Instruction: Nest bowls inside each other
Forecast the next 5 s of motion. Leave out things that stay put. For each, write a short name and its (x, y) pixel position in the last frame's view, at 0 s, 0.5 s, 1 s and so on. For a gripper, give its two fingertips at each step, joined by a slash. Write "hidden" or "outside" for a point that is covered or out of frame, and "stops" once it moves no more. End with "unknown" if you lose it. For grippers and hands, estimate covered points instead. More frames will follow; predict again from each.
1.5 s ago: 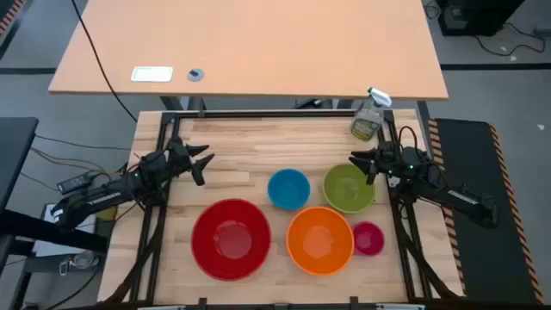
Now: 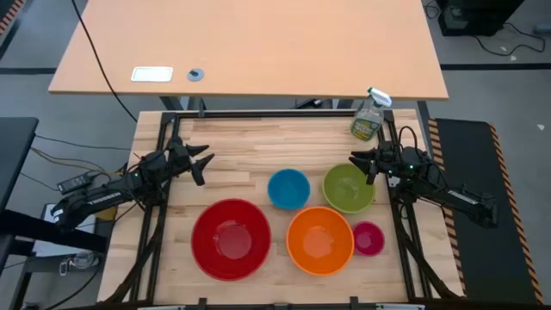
robot's left gripper: (210, 147)/(214, 155) (205, 137)/(209, 144) (197, 131)/(197, 136) (198, 133)/(195, 134) (196, 130)/(191, 132) (211, 146)/(211, 149) (212, 143)/(215, 148) stops
robot's right gripper: (349, 157)/(351, 153) (349, 157)/(351, 153) (355, 145)/(356, 140) (385, 138)/(381, 131) (368, 136)/(363, 133) (330, 166)/(329, 163) (325, 202)/(324, 194) (318, 214)/(316, 205) (316, 215)/(315, 205) (315, 213)/(314, 210) (315, 214)/(315, 213)

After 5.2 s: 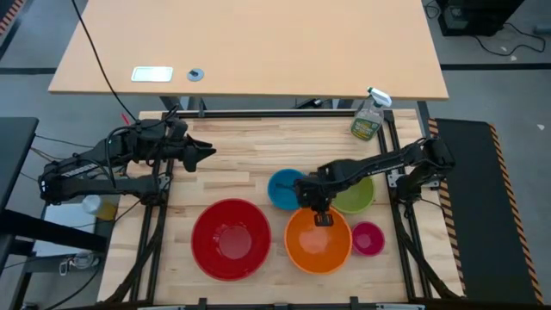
orange bowl: (319, 239) (279, 234) (240, 230) (229, 236) (234, 237) stops
robot's left gripper: (212, 145)/(215, 150) (213, 148)/(216, 153) (212, 169)/(208, 177) (200, 161)/(195, 170) (199, 163)/(195, 172) (200, 164)/(195, 173) (200, 164)/(195, 173) (200, 165)/(196, 173) (201, 160)/(198, 169) (201, 157)/(199, 166) (201, 156)/(199, 164)
robot's right gripper: (313, 211)/(313, 209) (290, 204)/(290, 203) (247, 199)/(247, 197) (235, 210)/(236, 209) (239, 204)/(239, 203) (239, 208)/(239, 203) (251, 193)/(251, 185) (301, 177)/(302, 170) (346, 168)/(350, 157) (356, 175)/(360, 167) (356, 175)/(357, 173)

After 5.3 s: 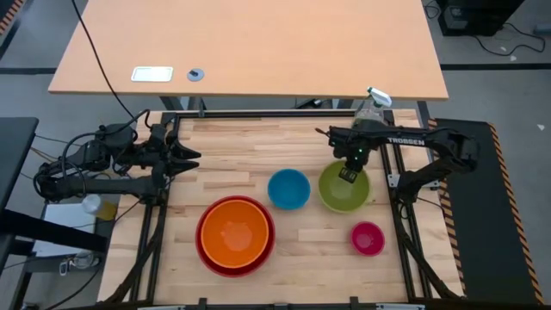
green bowl: (344, 186) (327, 177) (269, 209) (233, 228) (233, 232) (235, 231) stops
robot's left gripper: (201, 156)/(199, 164) (202, 154)/(200, 163) (206, 155)/(204, 163) (205, 155)/(204, 163) (205, 155)/(204, 163) (205, 155)/(204, 163) (205, 158)/(206, 167) (219, 166)/(222, 177) (239, 172)/(243, 182) (237, 203)/(237, 215) (238, 220)/(238, 233)
robot's right gripper: (353, 170)/(355, 168) (339, 161)/(340, 160) (278, 190)/(279, 189) (238, 207)/(238, 206) (241, 214)/(242, 212) (242, 211)/(244, 207) (245, 207)/(248, 197) (268, 176)/(271, 166) (285, 161)/(289, 151) (309, 171)/(314, 163) (306, 169)/(311, 161)

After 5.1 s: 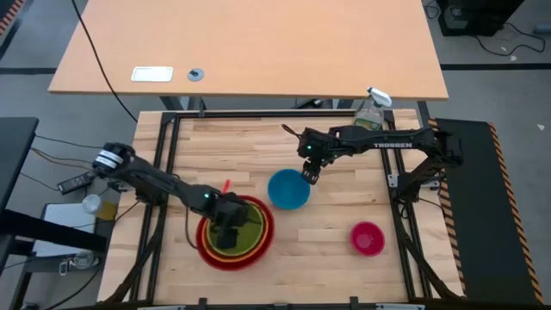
blue bowl: (288, 189) (288, 189) (288, 189) (288, 189) (288, 189) (284, 189) (273, 191) (258, 194) (228, 222) (234, 240) (237, 239)
robot's left gripper: (238, 222)/(238, 235) (243, 223)/(243, 236) (250, 223)/(249, 237) (260, 179)/(266, 188) (267, 181)/(275, 186) (267, 185)/(275, 189) (266, 185)/(266, 185) (266, 167)/(266, 167) (229, 204)/(229, 204) (231, 221)/(231, 221) (232, 218)/(235, 223)
robot's right gripper: (304, 169)/(309, 161) (303, 169)/(307, 161) (302, 170)/(307, 161) (307, 174)/(313, 167) (308, 178)/(315, 172) (307, 180)/(314, 174) (315, 176)/(322, 170) (326, 180)/(332, 172) (339, 193)/(343, 185) (334, 194)/(338, 186) (334, 196)/(338, 188)

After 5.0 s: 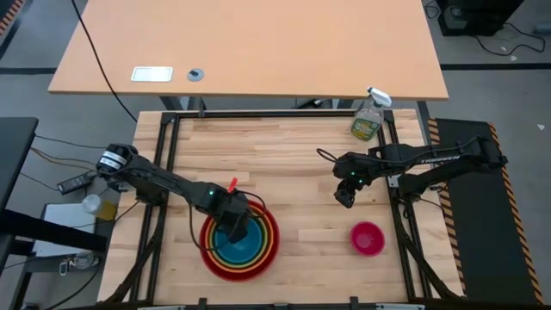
small pink bowl: (367, 239) (367, 239) (367, 239) (367, 239) (367, 239) (366, 239) (364, 239) (361, 240) (337, 234) (291, 226) (258, 227)
robot's left gripper: (232, 218)/(235, 223) (230, 213)/(237, 224) (229, 201)/(235, 212) (230, 186)/(237, 197) (230, 186)/(237, 197) (230, 186)/(237, 198) (233, 195)/(239, 208) (236, 198)/(242, 211) (236, 197)/(242, 210) (232, 192)/(238, 205) (218, 174)/(223, 188)
robot's right gripper: (334, 196)/(338, 188) (334, 195)/(338, 187) (337, 197)/(340, 188) (356, 211)/(356, 198) (362, 227)/(360, 215) (363, 230)/(361, 220) (361, 226)/(361, 222) (361, 226)/(361, 224) (338, 218)/(338, 216) (289, 209)/(289, 207) (247, 216)/(247, 214)

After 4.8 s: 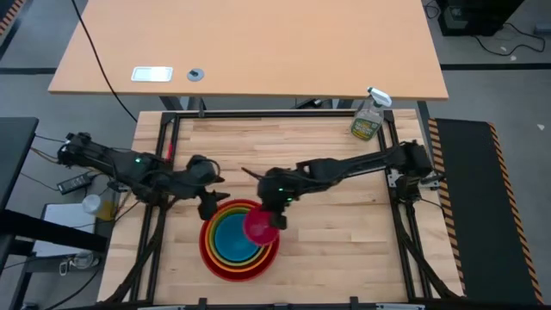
small pink bowl: (261, 226) (254, 228) (246, 231) (242, 233) stops
robot's left gripper: (225, 181)/(230, 195) (214, 169)/(218, 184) (212, 169)/(216, 184) (212, 170)/(217, 184) (214, 174)/(216, 190) (203, 170)/(204, 181) (196, 157)/(197, 166) (202, 163)/(203, 168) (212, 171)/(213, 174) stops
robot's right gripper: (261, 212)/(261, 209) (237, 222)/(237, 220) (241, 224)/(240, 222) (242, 222)/(242, 216) (247, 199)/(247, 190) (274, 177)/(277, 169) (308, 158)/(311, 154) (336, 156)/(337, 153) (341, 159)/(341, 157) (338, 164)/(340, 160) (337, 168)/(340, 161)

